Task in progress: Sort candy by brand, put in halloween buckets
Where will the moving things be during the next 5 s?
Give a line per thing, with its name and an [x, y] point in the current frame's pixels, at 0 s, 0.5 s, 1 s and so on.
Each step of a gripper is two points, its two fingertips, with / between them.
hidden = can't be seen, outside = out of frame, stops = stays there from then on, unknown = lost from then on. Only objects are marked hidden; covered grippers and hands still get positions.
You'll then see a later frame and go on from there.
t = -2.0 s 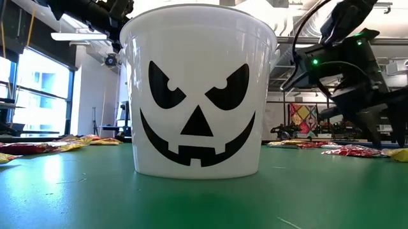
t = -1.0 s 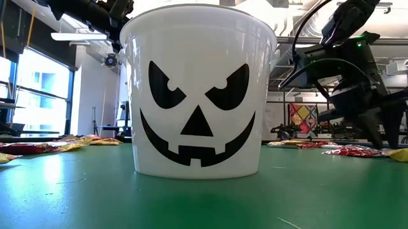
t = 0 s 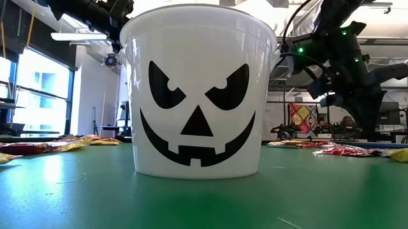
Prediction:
blue and white candy bar: [376, 152] [376, 152] [376, 152] [374, 152] [366, 153] [362, 136] [282, 91] hidden hidden hidden hidden
red foil candy packet: [343, 150] [343, 150] [343, 150] [344, 150] [337, 150] [331, 149] stops
robot's right gripper: [372, 134]/[372, 134] [389, 139]/[366, 141] [396, 155]/[371, 154] [385, 158]/[379, 158] [383, 154]/[379, 154] [369, 137]/[364, 137] [280, 96]/[280, 96] [247, 89]/[247, 89] [247, 129]/[250, 133] [233, 147]/[237, 150] [269, 145]/[272, 148]

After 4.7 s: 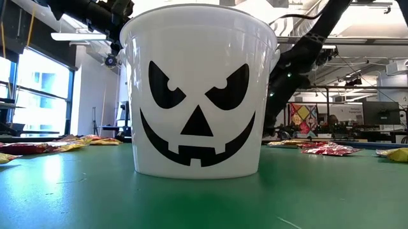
blue and white candy bar: hidden [272, 151] [271, 151] [270, 151] [270, 151] [270, 150] [271, 135] hidden hidden hidden hidden
robot's right gripper: [242, 150]/[245, 153] [272, 130]/[276, 134] [280, 150]/[282, 155] [271, 147]/[272, 151] [273, 146]/[273, 152] [272, 151]/[272, 151] [270, 120]/[270, 120] [267, 93]/[267, 93] [254, 81]/[254, 81] [265, 88]/[267, 92] [250, 123]/[266, 133]

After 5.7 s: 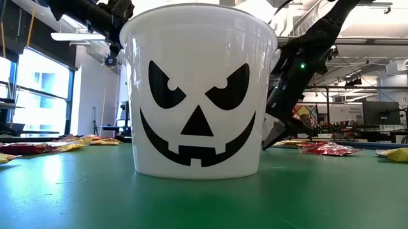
blue and white candy bar: hidden hidden hidden hidden hidden [267, 148] [272, 149] [277, 149] stops
robot's right gripper: [249, 144]/[262, 151] [249, 135]/[250, 135] [246, 146]/[246, 146] [266, 137]/[266, 137] [268, 117]/[270, 120] [259, 138]/[259, 138] [285, 142]/[285, 142] [286, 129]/[280, 131] [277, 139]/[266, 138] [281, 156]/[270, 155] [277, 156]/[275, 155]

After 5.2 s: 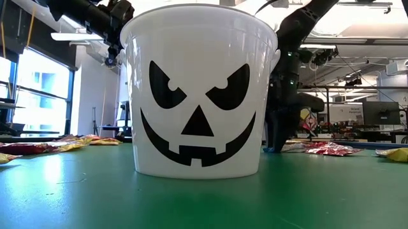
blue and white candy bar: [278, 149] [272, 138] hidden hidden hidden hidden hidden hidden hidden hidden hidden
robot's left gripper: [150, 48]/[150, 48] [150, 48]/[150, 48] [150, 48]/[150, 48] [150, 48]/[150, 48] [150, 49]/[150, 49] [150, 49]/[150, 49] [150, 49]/[150, 49] [149, 49]/[149, 49] [149, 46]/[149, 46] [103, 34]/[103, 34] [8, 13]/[5, 11]
robot's right gripper: [274, 152]/[272, 151] [258, 127]/[257, 127] [242, 104]/[242, 104] [233, 97]/[233, 97] [212, 69]/[212, 69] [205, 85]/[205, 85] [210, 91]/[210, 91] [234, 72]/[234, 72] [272, 84]/[272, 84] [281, 96]/[281, 96] [283, 98]/[283, 98]

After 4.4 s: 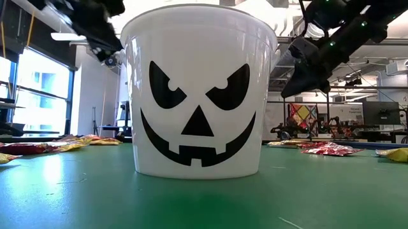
robot's left gripper: [119, 41]/[119, 41] [30, 12]/[30, 12] outside outside outside outside outside outside outside [86, 50]/[85, 48] [155, 49]/[156, 49]
robot's right gripper: [282, 96]/[282, 96] [282, 96]/[282, 96] [287, 101]/[287, 101] [289, 102]/[289, 102] [289, 103]/[289, 103] [289, 102]/[289, 103] [289, 103]/[289, 103] [289, 103]/[289, 103] [289, 102]/[289, 102] [284, 98]/[284, 98] [282, 97]/[282, 97]

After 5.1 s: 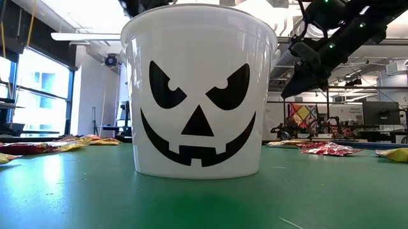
robot's left gripper: [165, 49]/[165, 48] [198, 66]/[199, 66] [207, 89]/[207, 89] [207, 104]/[208, 104] [206, 104]/[209, 103] [211, 101]/[214, 99] [210, 89]/[213, 87] [189, 81]/[193, 79] [176, 83]/[179, 81] stops
robot's right gripper: [282, 97]/[282, 97] [282, 97]/[282, 97] [283, 97]/[283, 97] [283, 96]/[283, 96] [283, 96]/[283, 96] [288, 100]/[292, 102] [288, 104]/[298, 109] [325, 129]/[341, 131] [335, 146]/[351, 146] [344, 154]/[351, 153] [330, 147]/[335, 147]

